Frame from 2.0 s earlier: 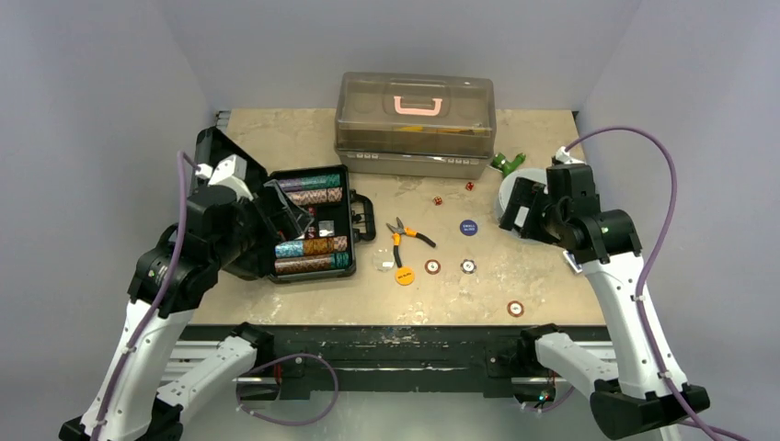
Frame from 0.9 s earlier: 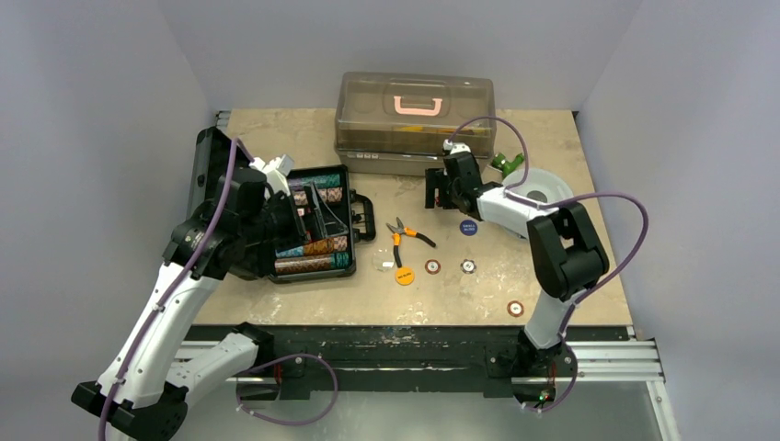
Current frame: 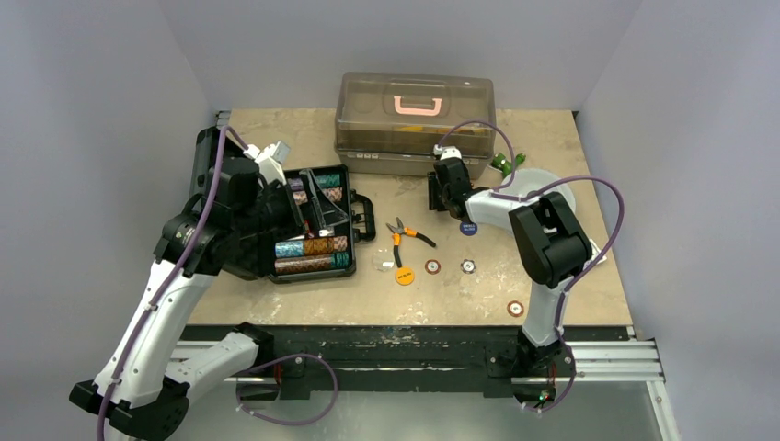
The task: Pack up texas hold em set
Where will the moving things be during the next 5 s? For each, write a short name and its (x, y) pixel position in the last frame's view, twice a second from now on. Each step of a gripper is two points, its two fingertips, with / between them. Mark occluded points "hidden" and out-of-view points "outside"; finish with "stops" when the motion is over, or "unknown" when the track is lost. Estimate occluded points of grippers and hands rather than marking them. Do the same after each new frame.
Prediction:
robot's left gripper: (315, 227)/(344, 217) (315, 227)/(343, 217) (306, 212)/(333, 204) (287, 198)/(311, 196) (251, 252)/(287, 249) (238, 250)/(276, 250) (233, 225)/(271, 226) (236, 217)/(274, 217) (238, 216)/(276, 215) (239, 224)/(278, 223) (299, 236)/(331, 228)
robot's right gripper: (433, 199)/(441, 199) (434, 196)/(436, 195) (359, 188)/(362, 188) (308, 217)/(310, 218) (308, 221)/(310, 221) (306, 218)/(309, 218) (307, 213)/(309, 213) (311, 213)/(313, 213) (306, 215)/(316, 214) (306, 207)/(331, 203) (426, 195)/(451, 199)

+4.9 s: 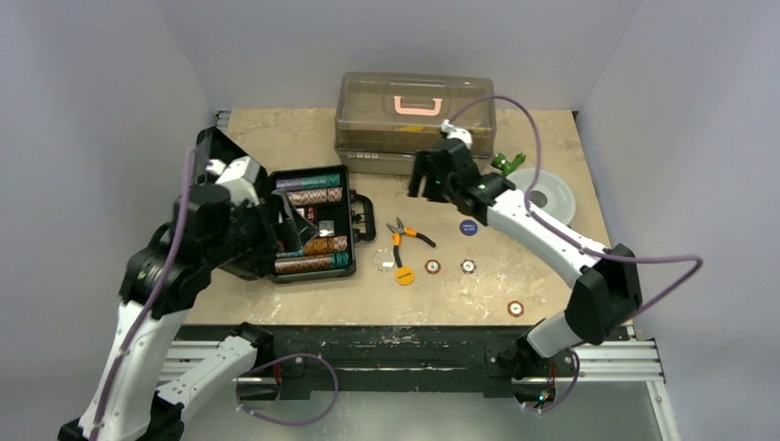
red die: hidden hidden hidden hidden hidden (428, 196) (421, 188) (403, 184) (400, 184) (401, 180) hidden
robot's left gripper: (283, 236)/(317, 230) (339, 201)/(369, 207) (338, 194)/(370, 205) (333, 191)/(368, 203) (329, 196)/(363, 208) (339, 205)/(372, 213) (367, 195)/(391, 212) (386, 177)/(400, 197) (393, 172)/(405, 189) (403, 174)/(407, 180) (394, 180)/(396, 182)
robot's right gripper: (409, 186)/(434, 189) (461, 206)/(477, 211) (461, 195)/(474, 200) (465, 184)/(476, 189) (470, 183)/(474, 185) (442, 191)/(445, 192) (419, 187)/(419, 190) (400, 182)/(400, 185) (399, 182)/(399, 185) (399, 178)/(398, 181) (407, 171)/(407, 199)

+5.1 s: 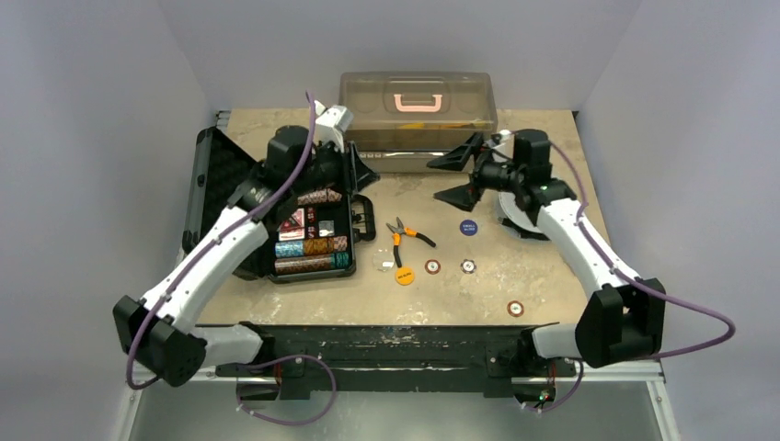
robot's left gripper: (372, 175)/(375, 175) (316, 226)/(320, 225) (308, 227)/(312, 226) (310, 220)/(314, 219) (311, 222)/(315, 221) (311, 225)/(315, 224) (308, 225)/(319, 223) (309, 223)/(318, 221) (309, 225)/(315, 225) stops
robot's right gripper: (427, 167)/(433, 194) (444, 199)/(463, 219) stops

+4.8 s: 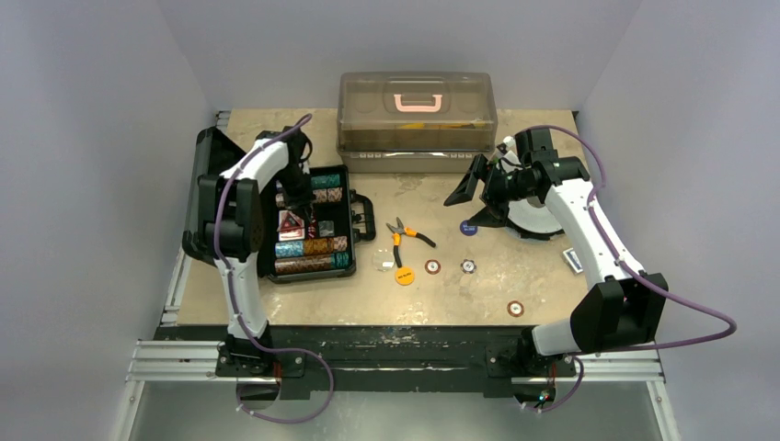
blue card deck: (584, 256) (584, 256) (584, 256) hidden (584, 256) (584, 256) (584, 256) (584, 257) (547, 217) (497, 164) (343, 214)
robot's left gripper: (310, 223)/(310, 223) (302, 223)/(303, 223) (305, 215)/(312, 213) (364, 239)/(383, 238) (340, 249)/(361, 254) (321, 243)/(345, 254) (323, 241)/(347, 252) (321, 243)/(345, 254) (322, 248)/(346, 258) (307, 236)/(334, 245) (287, 231)/(316, 239)
robot's right gripper: (446, 203)/(465, 221) (446, 203)/(465, 221) (448, 204)/(469, 222) (478, 228)/(508, 246) (578, 224)/(597, 254) (578, 229)/(598, 256) (572, 247)/(588, 271) (574, 249)/(585, 268) (586, 234)/(598, 254) (535, 138)/(553, 154) (326, 202)/(348, 202)

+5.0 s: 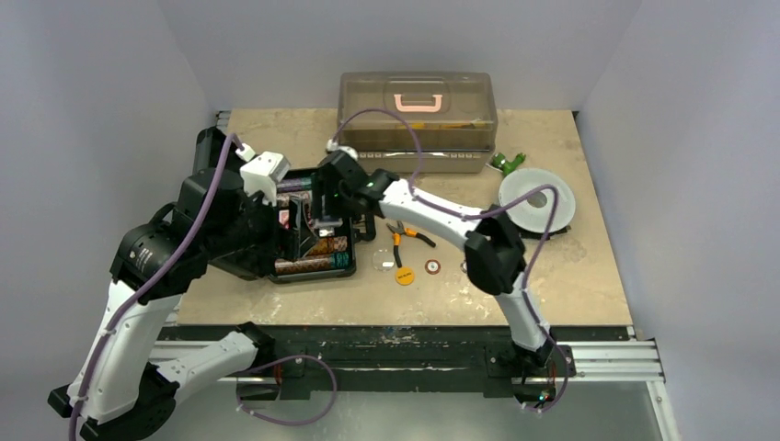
robot's left gripper: (286, 232)/(315, 240) (279, 250)/(307, 258) (277, 254)/(305, 264) stops
robot's right gripper: (315, 211)/(336, 210) (311, 214)/(331, 213) (319, 213)/(340, 213) (319, 220)/(339, 220) (320, 221)/(341, 221) (321, 222)/(342, 220) (313, 224)/(341, 221) (322, 222)/(341, 221) (321, 220)/(345, 216) (340, 220)/(344, 219) (336, 229)/(339, 229)

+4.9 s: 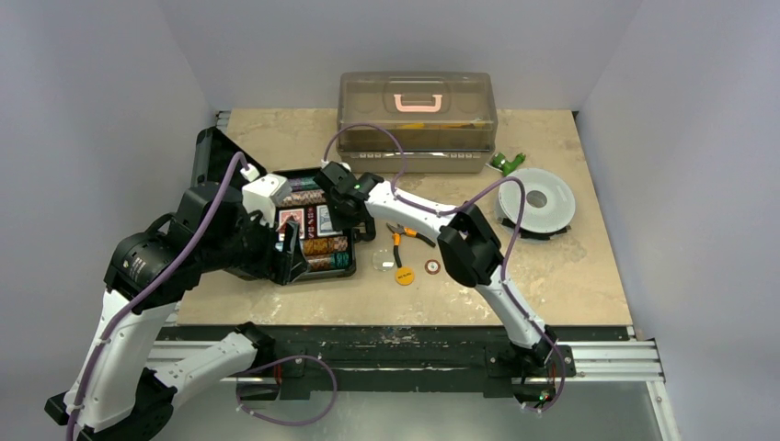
robot's left gripper: (280, 255)/(308, 266) (281, 255)/(308, 266) (282, 255)/(310, 265) (288, 248)/(316, 254) (342, 263)/(365, 256) (381, 266)/(406, 267) (375, 256)/(396, 268) stops
robot's right gripper: (337, 228)/(340, 228) (335, 229)/(339, 228) (332, 231)/(338, 229) (324, 211)/(342, 207) (422, 226)/(455, 227) (459, 250)/(496, 253) (464, 250)/(502, 252) (469, 252)/(508, 255) stops

